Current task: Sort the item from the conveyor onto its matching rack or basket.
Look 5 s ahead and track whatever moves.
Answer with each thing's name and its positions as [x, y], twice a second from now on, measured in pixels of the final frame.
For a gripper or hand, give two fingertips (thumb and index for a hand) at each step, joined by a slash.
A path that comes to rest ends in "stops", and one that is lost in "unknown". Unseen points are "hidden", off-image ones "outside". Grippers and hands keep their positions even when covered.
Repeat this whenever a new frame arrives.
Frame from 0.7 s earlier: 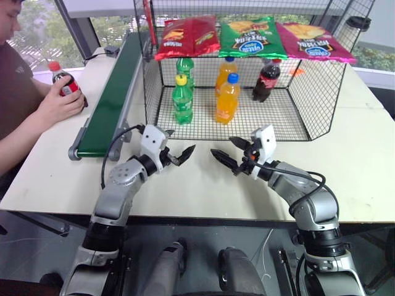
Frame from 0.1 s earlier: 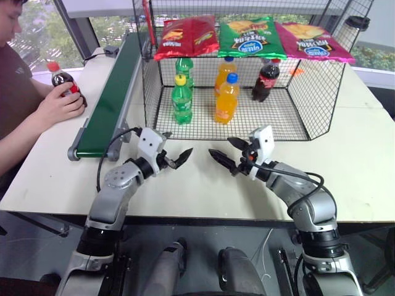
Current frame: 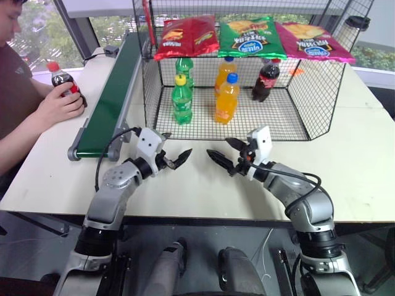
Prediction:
cola bottle with red cap: [69, 88] [72, 66] [75, 44] [98, 43] [104, 54] [107, 66] [98, 85] [88, 109] [91, 115] [127, 106] [177, 126]
left gripper: [172, 133]/[193, 149] [168, 133]/[189, 148] [164, 133]/[185, 148] [158, 129]/[180, 143] [149, 123]/[173, 137] [128, 116]/[155, 127] [80, 114]/[112, 115] [76, 123]/[108, 123] [91, 120]/[121, 122] [132, 119]/[155, 126] [176, 135]/[196, 145]
right gripper: [206, 149]/[225, 139] [204, 149]/[222, 139] [202, 149]/[220, 139] [204, 150]/[222, 139] [205, 151]/[223, 138] [205, 152]/[222, 138] [199, 158]/[215, 139] [196, 162]/[211, 140] [197, 158]/[213, 136] [201, 146]/[217, 125] [202, 143]/[220, 120]
hand on the right: [72, 84]/[80, 94] [78, 63]/[85, 73] [85, 41]/[91, 52] outside outside outside outside outside outside outside outside

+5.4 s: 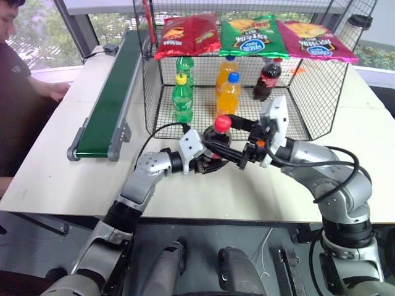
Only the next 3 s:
cola bottle with red cap: [216, 142] [216, 141] [224, 132] [264, 111] [279, 104] [277, 103] [275, 102]
left gripper: [211, 148]/[230, 160] [209, 144]/[228, 162] [203, 137]/[220, 161] [187, 142]/[204, 161] [190, 138]/[210, 155] stops
right gripper: [202, 141]/[222, 115] [210, 128]/[225, 116] [221, 116]/[236, 106] [261, 94]/[276, 87] [277, 90]/[293, 85] [274, 103]/[295, 97] [272, 117]/[296, 110]

